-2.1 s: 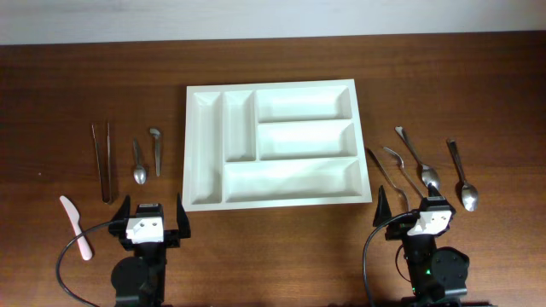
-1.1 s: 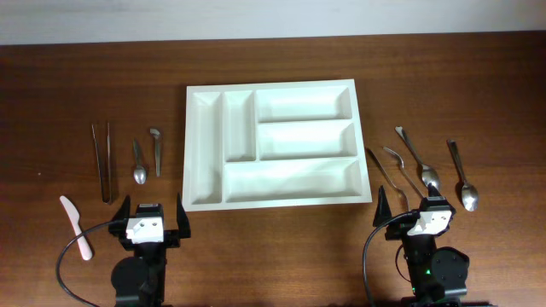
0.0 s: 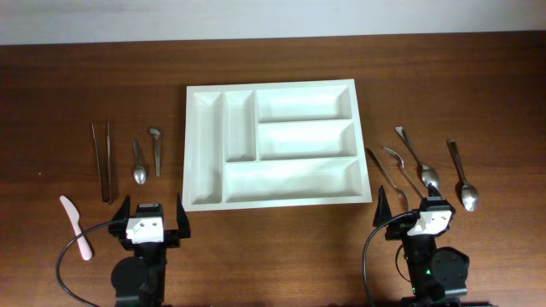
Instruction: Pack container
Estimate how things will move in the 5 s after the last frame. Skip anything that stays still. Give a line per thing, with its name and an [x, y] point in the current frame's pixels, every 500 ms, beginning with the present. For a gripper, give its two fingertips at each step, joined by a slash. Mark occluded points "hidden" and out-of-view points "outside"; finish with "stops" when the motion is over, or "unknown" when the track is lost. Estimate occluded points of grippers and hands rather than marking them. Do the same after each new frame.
robot's right gripper: [382, 187]/[427, 185] [382, 187]/[427, 185] [383, 186]/[429, 183] [413, 145]/[465, 149] [411, 102]/[460, 102] [401, 145]/[422, 141] [386, 162]/[403, 158] [383, 174]/[398, 170] [384, 190]/[398, 186] [399, 188]/[410, 185] [401, 186]/[407, 185]

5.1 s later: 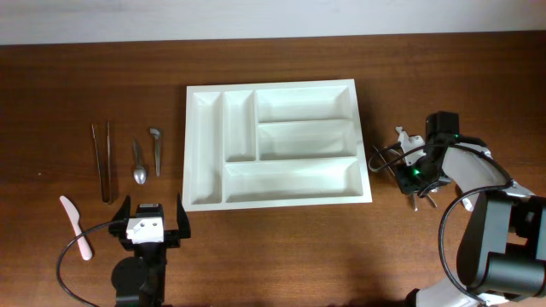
metal fork: [397, 177] [395, 178] [397, 172] [390, 127] [357, 84] [321, 113] [309, 132] [310, 136] [310, 143] stops
metal fork: [410, 177] [410, 177] [417, 176] [427, 175] [427, 175] [427, 175] hidden [427, 175] hidden [427, 175] [427, 175]
large metal spoon: [424, 159] [424, 159] [432, 160] [444, 160] stops
robot's right gripper: [400, 186]/[406, 185] [396, 187]/[403, 186] [398, 185]/[398, 184] [398, 129]/[398, 129] [349, 96]/[349, 96] [327, 130]/[327, 130] [315, 140]/[315, 140] [315, 147]/[315, 126] [332, 104]/[347, 89] [422, 116]/[436, 115] [418, 152]/[426, 153]

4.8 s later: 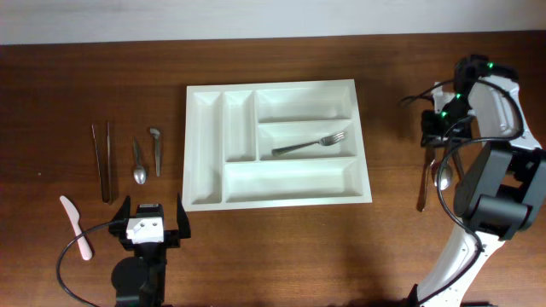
metal fork: [427, 175] [427, 175] [427, 175] [427, 175] [427, 175] [427, 173] [428, 164] [406, 80] [329, 96] [308, 133] [307, 155]
robot's right gripper: [422, 145]/[431, 146] [415, 150]/[427, 152] [420, 128]/[431, 130] [436, 133]/[442, 134] [434, 147]/[441, 148] [428, 159]/[434, 160] [431, 143]/[431, 143] [393, 53]/[393, 53] [310, 89]/[310, 89] [292, 120]/[292, 120] [293, 130]/[295, 110]

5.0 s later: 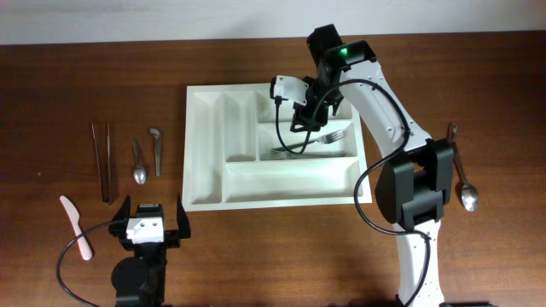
large metal spoon: [445, 160] [445, 160] [445, 160] [446, 161] [448, 161] [448, 161] [448, 161] [448, 161] [448, 161] [447, 153] [449, 119]
robot's right gripper: [293, 130]/[295, 110] [385, 100]/[404, 93] [439, 141]/[455, 144] [431, 162]/[442, 165] [425, 159]/[440, 163] [435, 151]/[451, 155] [443, 151]/[459, 154] [440, 155]/[455, 158] [438, 162]/[449, 164] [442, 162]/[442, 162] [445, 121]/[445, 122]

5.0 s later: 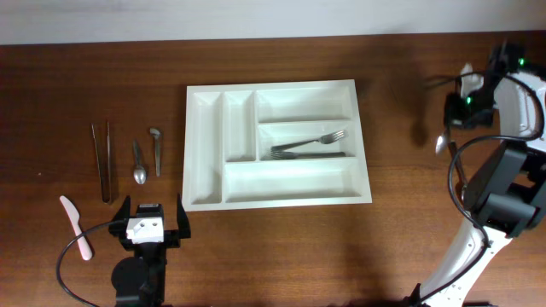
large metal spoon: [449, 119] [394, 70] [322, 73] [308, 94] [301, 113] stops
large metal spoon: [463, 178] [463, 178] hidden [463, 178] [463, 178] [463, 178] [463, 178] [463, 178] [463, 178] [459, 171] [443, 136]
robot's right gripper: [445, 121]/[445, 122] [381, 73]/[381, 73] [317, 78]/[317, 78] [310, 97]/[310, 95] [328, 102]/[343, 79] [442, 106]/[465, 101] [454, 158]/[476, 160] [453, 180]/[473, 181] [458, 178]/[470, 178] [460, 178]/[461, 178] [442, 136]/[442, 136]

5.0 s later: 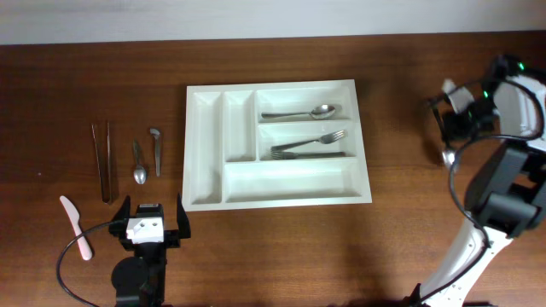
large metal spoon: [443, 136] [365, 69] [311, 92] [309, 102] [307, 109] stops
robot's left gripper: [130, 198]/[177, 195] [130, 198]/[177, 195] [130, 198]/[177, 195] [130, 198]/[177, 195] [130, 198]/[177, 195] [130, 198]/[177, 195] [130, 198]/[177, 195] [125, 195]/[172, 189] [58, 178]/[113, 157] [75, 134]/[119, 118] [114, 151]/[135, 143]
robot's right gripper: [442, 136]/[442, 136] [366, 74]/[366, 74] [315, 94]/[315, 94] [314, 91]/[320, 71] [401, 70]/[438, 56] [415, 70]/[454, 59] stops

